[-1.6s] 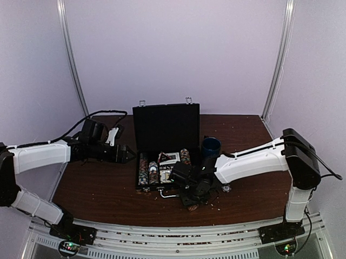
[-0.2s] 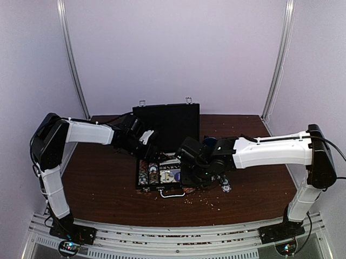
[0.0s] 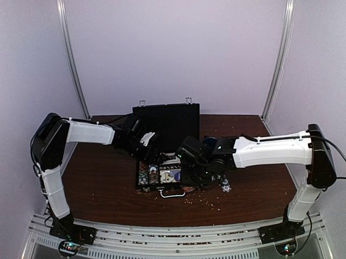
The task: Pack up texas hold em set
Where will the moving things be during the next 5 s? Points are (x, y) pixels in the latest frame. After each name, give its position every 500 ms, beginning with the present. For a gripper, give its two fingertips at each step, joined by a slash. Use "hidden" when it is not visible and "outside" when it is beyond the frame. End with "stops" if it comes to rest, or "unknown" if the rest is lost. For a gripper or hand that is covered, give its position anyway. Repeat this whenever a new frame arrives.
stack of red poker chips: (189, 188) (188, 186) (187, 184) (183, 179) (173, 168) (163, 157) (157, 156) (154, 158) (153, 159) stops
left gripper: (170, 158)/(164, 162) (167, 162)/(161, 166) (163, 165)/(157, 169) (161, 167)/(154, 171) (160, 164)/(154, 167) (144, 152)/(142, 156) (133, 147)/(132, 150) (131, 147)/(130, 150) (130, 149)/(129, 151) (130, 150)/(129, 153) (131, 152)/(130, 154)
right gripper: (183, 187)/(195, 187) (182, 184)/(195, 185) (181, 182)/(194, 184) (177, 177)/(190, 179) (167, 165)/(179, 167) (158, 154)/(170, 157) (151, 153)/(163, 156) (149, 155)/(160, 158) (148, 157)/(159, 160) (147, 160)/(159, 162) (147, 160)/(159, 162)

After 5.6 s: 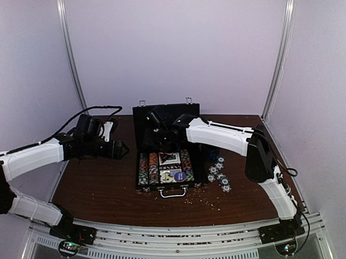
blue and white poker chip: (224, 182) (224, 182) (224, 182) hidden hidden hidden hidden hidden hidden (203, 178) (202, 176)
left gripper: (129, 149)/(128, 152) (125, 146)/(124, 149) (123, 146)/(122, 149) (123, 146)/(122, 149) (123, 145)/(122, 148) (123, 145)/(122, 148) (124, 145)/(123, 148) (139, 143)/(138, 146) (157, 147)/(155, 151) (174, 157)/(170, 160) (177, 158)/(174, 161)
right gripper: (144, 147)/(159, 151) (177, 152)/(189, 156) (223, 175)/(233, 179) (221, 177)/(231, 180) (218, 179)/(228, 181) (217, 180)/(226, 182) (217, 179)/(225, 181) (215, 175)/(221, 176) (203, 170)/(207, 172) (182, 169)/(187, 170) (179, 170)/(183, 171)

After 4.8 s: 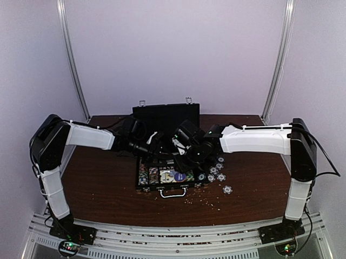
green and white poker chip: hidden hidden hidden hidden hidden hidden hidden (181, 149) (185, 150) hidden (202, 176)
left gripper: (176, 157)/(173, 161) (179, 158)/(176, 162) (179, 159)/(177, 162) (180, 159)/(177, 163) (181, 161)/(178, 164) (183, 161)/(179, 164) (181, 153)/(179, 156) (180, 145)/(178, 148) (177, 141)/(177, 146) (155, 136)/(154, 140) (153, 142)/(152, 146)
right gripper: (178, 170)/(183, 171) (180, 169)/(184, 170) (181, 169)/(185, 170) (181, 169)/(185, 170) (183, 167)/(187, 168) (185, 166)/(189, 168) (183, 156)/(186, 159) (181, 146)/(183, 151) (185, 148)/(187, 153) (204, 172)/(208, 173) (201, 173)/(205, 174)

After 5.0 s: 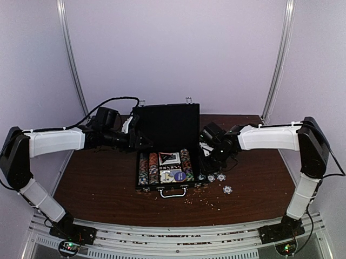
left gripper: (153, 142)/(152, 146) (153, 142)/(152, 146) (153, 142)/(152, 146) (153, 143)/(152, 146) (152, 144)/(151, 148) (151, 147)/(150, 150) (150, 148)/(149, 151) (147, 147)/(146, 150) (139, 150)/(138, 153) (140, 156)/(138, 159) (144, 157)/(141, 161)
right gripper: (201, 173)/(205, 174) (199, 168)/(205, 169) (196, 168)/(203, 169) (195, 172)/(202, 173) (195, 173)/(202, 174) (196, 174)/(203, 174) (197, 175)/(204, 176) (197, 175)/(204, 176) (197, 177)/(204, 178) stops

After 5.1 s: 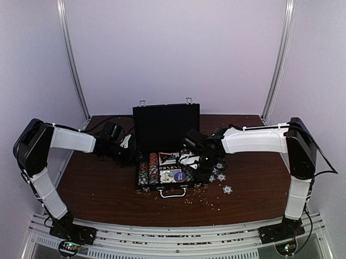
black poker case: (169, 148) (172, 147) (175, 146) (178, 145) stops
stack of red poker chips: (153, 159) (155, 157) (158, 154) (162, 151) stops
left gripper: (145, 156)/(142, 161) (148, 154)/(145, 158) (152, 151)/(149, 155) (155, 145)/(152, 150) (143, 141)/(141, 145) (139, 140)/(137, 144) (134, 139)/(132, 143) (126, 135)/(125, 138) (124, 137)/(123, 140) (123, 139)/(122, 142) (123, 139)/(122, 143)
right gripper: (197, 179)/(204, 181) (195, 176)/(202, 177) (194, 173)/(201, 175) (194, 175)/(201, 178) (191, 179)/(198, 182) (190, 178)/(198, 181) (193, 174)/(201, 177) (215, 166)/(223, 167) (209, 167)/(219, 167) (208, 169)/(218, 170) (208, 169)/(219, 171)

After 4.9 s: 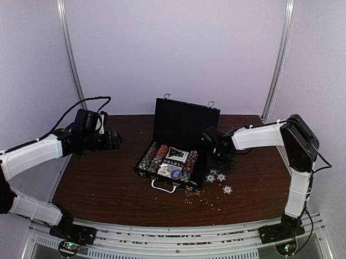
left gripper: (123, 139)/(122, 142) (123, 141)/(122, 144) (123, 142)/(122, 145) (123, 143)/(122, 146) (124, 143)/(123, 146) (130, 140)/(128, 143) (144, 139)/(143, 142) (160, 148)/(158, 151) (175, 157)/(172, 160) (177, 156)/(175, 159) (178, 154)/(175, 158)
right gripper: (208, 169)/(219, 170) (211, 170)/(221, 172) (208, 172)/(219, 173) (207, 172)/(216, 173) (206, 172)/(214, 173) (207, 172)/(213, 173) (208, 164)/(214, 165) (195, 165)/(201, 166) (182, 167)/(187, 167) stops

